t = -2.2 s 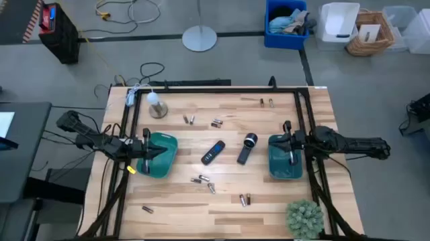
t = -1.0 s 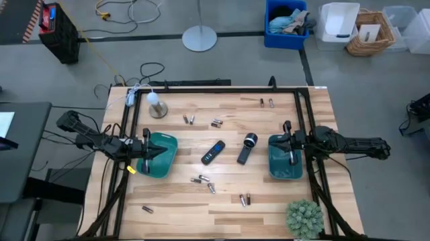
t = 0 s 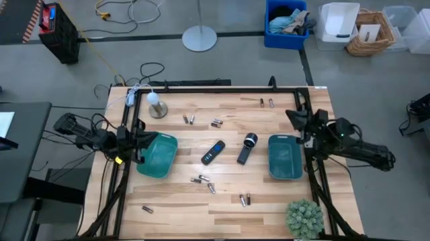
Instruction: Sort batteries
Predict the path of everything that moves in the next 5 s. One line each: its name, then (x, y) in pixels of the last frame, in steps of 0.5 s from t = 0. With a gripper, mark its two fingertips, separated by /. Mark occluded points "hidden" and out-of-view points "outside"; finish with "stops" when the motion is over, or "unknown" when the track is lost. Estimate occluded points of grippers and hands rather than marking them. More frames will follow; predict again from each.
robot's left gripper: (158, 133)/(158, 133) (164, 126)/(164, 126) (173, 121)/(173, 121) (182, 115)/(182, 115) (190, 111)/(190, 111) (192, 110)/(192, 110) (192, 114)/(192, 114) stops
robot's right gripper: (286, 111)/(286, 110) (277, 90)/(278, 89) (267, 84)/(268, 84) (257, 84)/(258, 84) (258, 93)/(259, 93) (264, 97)/(269, 96) (252, 89)/(257, 86) (254, 96)/(260, 93) (258, 96)/(264, 94) (250, 95)/(256, 93) (252, 96)/(259, 94)

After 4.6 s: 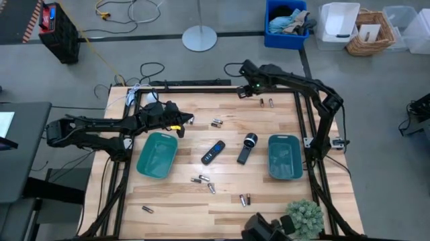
robot's right gripper: (248, 93)/(255, 92) (254, 98)/(261, 96) (259, 98)/(266, 96) (260, 101)/(266, 98) (259, 102)/(265, 99) (258, 101)/(265, 99) (259, 103)/(265, 101) (259, 105)/(263, 103) (257, 106)/(261, 105) stops

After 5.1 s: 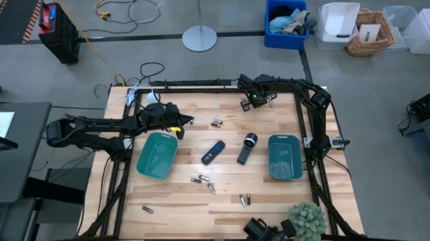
black and copper battery: hidden hidden hidden hidden hidden (179, 134) (166, 144) (157, 153) (158, 154) (161, 148) (165, 142)
robot's left gripper: (193, 118)/(193, 118) (193, 118)/(193, 118) (193, 118)/(193, 118) (192, 117)/(192, 117) (180, 115)/(180, 115) (166, 113)/(166, 113) (157, 111)/(157, 111) (157, 111)/(157, 111) (158, 113)/(158, 113) (160, 118)/(160, 118) (163, 132)/(163, 132)
robot's right gripper: (257, 106)/(259, 105) (255, 107)/(257, 107) (248, 100)/(249, 99) (233, 103)/(234, 102) (210, 118)/(211, 116) (187, 136)/(188, 135) (163, 148)/(163, 147) (158, 155)/(159, 149) (159, 153)/(161, 144) (168, 138)/(171, 129) (202, 126)/(206, 118)

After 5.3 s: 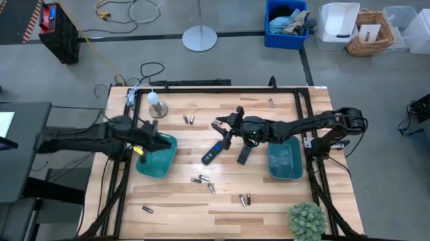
robot's left gripper: (173, 147)/(172, 150) (166, 180)/(165, 185) (149, 201)/(150, 206) (145, 205)/(145, 215) (150, 206)/(149, 216) (148, 206)/(148, 214) (148, 209)/(148, 212) (149, 210)/(149, 211) (152, 211)/(152, 213) (165, 177)/(166, 179) (157, 147)/(159, 149)

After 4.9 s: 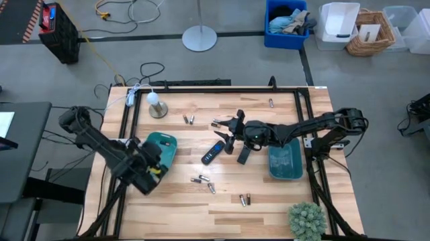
robot's left gripper: (158, 148)/(160, 150) (159, 148)/(161, 150) (160, 145)/(165, 150) (167, 139)/(173, 145) stops
robot's right gripper: (214, 132)/(217, 123) (220, 130)/(224, 121) (235, 114)/(241, 107) (254, 92)/(261, 89) (261, 97)/(269, 94) (266, 100)/(274, 97) stops

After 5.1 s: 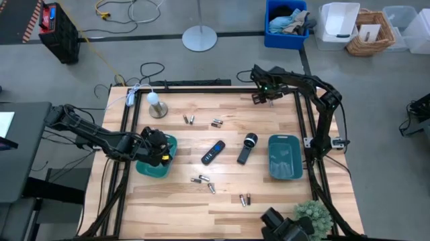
robot's right gripper: (266, 102)/(275, 99) (261, 99)/(269, 97) (264, 102)/(272, 100) (265, 104)/(274, 102) (265, 105)/(271, 103) (266, 106)/(269, 105) (267, 105)/(268, 105) (266, 106)/(266, 106) (261, 104)/(262, 104) (248, 104)/(249, 104) (243, 122)/(243, 122)

